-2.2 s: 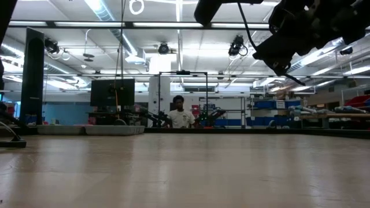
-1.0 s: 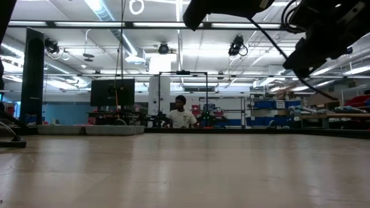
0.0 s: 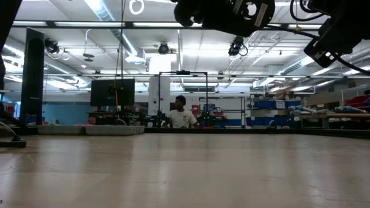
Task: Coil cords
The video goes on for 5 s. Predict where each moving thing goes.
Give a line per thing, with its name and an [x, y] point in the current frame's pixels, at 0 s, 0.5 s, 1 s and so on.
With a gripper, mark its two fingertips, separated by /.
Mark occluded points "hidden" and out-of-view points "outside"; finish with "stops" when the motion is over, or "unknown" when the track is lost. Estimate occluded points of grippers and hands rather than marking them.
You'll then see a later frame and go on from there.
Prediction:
black labeled cable spool: [251, 9] [253, 7] [255, 4] [259, 8] [263, 15] [267, 22] [264, 10] [263, 3] stops
black cable: [320, 40] [319, 43] [319, 46] [314, 42] [304, 32] [295, 23] [279, 26] [268, 28] [267, 30] [266, 31] [271, 29]
robot's left gripper: [247, 35]/[247, 35] [268, 2]/[268, 2] [267, 5]/[267, 5] [250, 33]/[250, 33] [234, 52]/[234, 52] [267, 44]/[267, 44] [285, 1]/[285, 1] [276, 5]/[276, 5] [275, 12]/[275, 12] [282, 3]/[282, 3] outside
robot's right gripper: [322, 47]/[322, 47] [312, 54]/[312, 54] [319, 57]/[319, 57] [325, 58]/[325, 58] [310, 21]/[310, 21] outside outside [247, 1]/[247, 1] [250, 10]/[246, 14] outside outside

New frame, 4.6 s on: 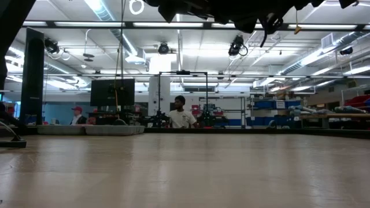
black labeled cable spool: [263, 3] [263, 2] [263, 1] hidden [266, 2] [267, 2] [265, 1] [263, 2] [258, 2] [258, 2] [254, 1]
black cable: [266, 32] [272, 29] [274, 28] [275, 22] [272, 25] [274, 23] [275, 16] [271, 19] [257, 21] [254, 23] [247, 18]
robot's left gripper: [284, 1]/[284, 1] [289, 1]/[289, 1] outside outside outside outside outside outside outside outside outside
robot's right gripper: outside outside outside outside [261, 1]/[260, 1] outside outside outside outside [241, 6]/[241, 6] [243, 11]/[240, 13]

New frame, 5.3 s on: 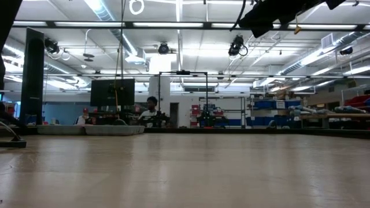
black cable: [242, 13] [238, 2] hidden hidden hidden hidden hidden hidden hidden hidden hidden
robot's right gripper: [246, 19]/[240, 24] [262, 27]/[256, 33] [270, 35]/[264, 41] [273, 20]/[268, 24] outside/[272, 6] outside outside outside outside outside outside

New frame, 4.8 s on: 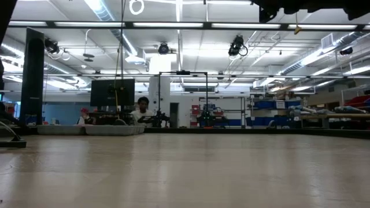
black labeled cable spool: hidden hidden hidden hidden hidden [280, 21] [282, 34] [285, 46] [286, 41] [280, 59] [278, 93]
robot's left gripper: outside outside outside outside [262, 15]/[262, 15] [279, 45]/[279, 45] [280, 68]/[280, 68] [283, 83]/[283, 83] [289, 67]/[289, 67] [280, 87]/[280, 87] [275, 128]/[275, 128]
robot's right gripper: outside [259, 2]/[259, 2] [269, 12]/[269, 12] [280, 19]/[280, 20] [285, 20]/[285, 21] [294, 33]/[293, 34] [299, 46]/[298, 47] [307, 61]/[306, 62] [300, 48]/[299, 49] [298, 70]/[297, 71] [315, 88]/[308, 94]

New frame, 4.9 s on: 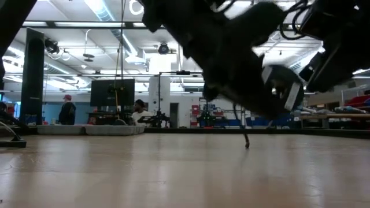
black labeled cable spool: [279, 91] [274, 101] [273, 103] [274, 102] [274, 102] [270, 108] [265, 115] [263, 117] [263, 122] stops
black cable: [238, 113] [233, 116] [232, 116] [232, 116] [232, 116] [232, 119] [232, 122] [232, 120] stops
robot's left gripper: [278, 115]/[278, 115] [269, 132]/[269, 132] [262, 136]/[262, 136] [260, 138]/[260, 138] [268, 132]/[268, 132] [265, 133]/[265, 133] [256, 138]/[256, 138] [237, 133]/[239, 132] [207, 127]/[208, 127] [216, 119]/[217, 122] [230, 113]/[232, 116]
robot's right gripper: [314, 82]/[307, 88] [298, 83]/[292, 88] [276, 85]/[271, 88] [262, 76]/[258, 79] [258, 75]/[254, 79] [252, 92]/[249, 95] [256, 106]/[256, 106] [257, 108]/[257, 109] [259, 107]/[259, 107] stops

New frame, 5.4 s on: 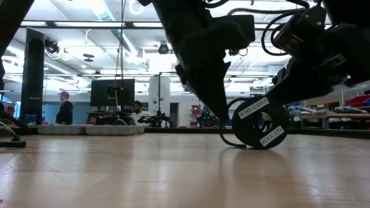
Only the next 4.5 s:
black labeled cable spool: [261, 122] [258, 105] [267, 95] [276, 85] [281, 81] [284, 79] [286, 77] [282, 70] [279, 55] [280, 45]
black cable: [227, 121] [229, 122] [232, 118] [234, 113] hidden hidden hidden hidden hidden hidden
robot's left gripper: [226, 119]/[226, 119] [229, 129]/[229, 129] [239, 132]/[241, 132] [257, 120]/[260, 121] [278, 130]/[282, 130] [272, 139]/[277, 139] [257, 149]/[261, 149] [264, 144]/[265, 144] [277, 134]/[277, 134] [282, 105]/[282, 105]
robot's right gripper: [257, 105]/[257, 105] [251, 88]/[251, 88] [248, 76]/[248, 76] [254, 68]/[254, 68] [259, 78]/[259, 78] [260, 79]/[260, 79] [262, 76]/[262, 76] [258, 60]/[258, 60] [261, 50]/[261, 50] [258, 32]/[258, 32]

